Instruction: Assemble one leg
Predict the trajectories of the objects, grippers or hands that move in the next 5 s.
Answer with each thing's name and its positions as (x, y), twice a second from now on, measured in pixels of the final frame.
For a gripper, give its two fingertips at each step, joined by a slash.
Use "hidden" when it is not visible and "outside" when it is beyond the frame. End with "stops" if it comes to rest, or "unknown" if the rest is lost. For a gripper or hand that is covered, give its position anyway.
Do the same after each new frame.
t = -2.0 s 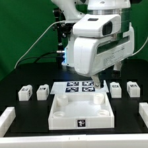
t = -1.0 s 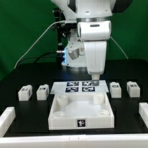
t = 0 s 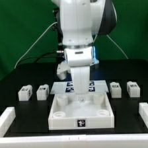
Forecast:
white square tabletop: (81, 110) (81, 110) (81, 111) (81, 111) (97, 117) (110, 121) (114, 122) (113, 122) stops
gripper: (82, 101)/(80, 92) (80, 104)/(80, 96) (80, 100)/(80, 99) (80, 100)/(80, 99) (93, 103)/(93, 102) (107, 108)/(107, 107) (109, 109)/(108, 108) (109, 112)/(107, 105) (109, 114)/(107, 103) (109, 114)/(106, 103) (112, 99)/(118, 90)

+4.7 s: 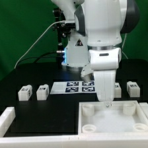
white table leg with tags: (133, 89) (133, 89) (133, 89) (133, 89) (133, 89) (133, 89) (133, 89) (134, 89) (135, 87) (134, 78) (134, 67)
gripper: (108, 107)/(108, 97) (117, 95)/(128, 87) (130, 88)/outside (131, 84)/outside (128, 81)/outside (128, 85)/outside (127, 89)/(147, 88) (132, 89)/(141, 89) (132, 89)/(141, 88) (131, 83)/(140, 82) (125, 55)/(136, 54)

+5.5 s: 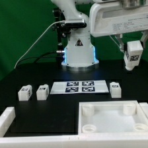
white table leg with tags: (133, 55) (141, 75) (145, 85) (147, 96) (145, 106) (142, 108) (140, 113) (141, 114) stops
gripper: (127, 50)/(139, 49) (133, 67)/(146, 65) (134, 75)/(147, 73) (141, 91)/outside (137, 98)/outside (131, 99)/(144, 97) (130, 106)/(143, 104) (133, 107)/(146, 105) (126, 109)/outside (125, 109)/outside (128, 95)/outside

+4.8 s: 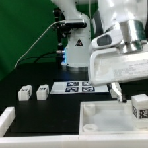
gripper: (126, 102)/outside (129, 98)/outside (129, 103)/outside (124, 107)/outside (133, 105)/(146, 102) (133, 105)/(147, 106) (136, 103)/(144, 107) (140, 101)/(143, 106) (135, 101)/outside (128, 108)/outside (136, 108)/outside

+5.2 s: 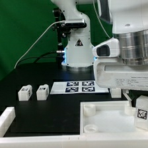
gripper: (138, 107)/outside (137, 108)/(144, 112) (140, 106)/(146, 114) (133, 107)/outside (129, 110)/outside (136, 110)/outside (137, 109)/outside (143, 108)/(147, 114) (133, 107)/outside (130, 109)/outside (131, 112)/outside

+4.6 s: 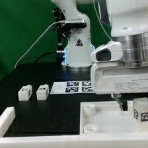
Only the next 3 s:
gripper: (128, 111)/outside (130, 112)/outside (136, 109)/outside (138, 108)/(145, 113) (141, 108)/(141, 114) (142, 105)/(140, 118) (145, 92)/(143, 104)

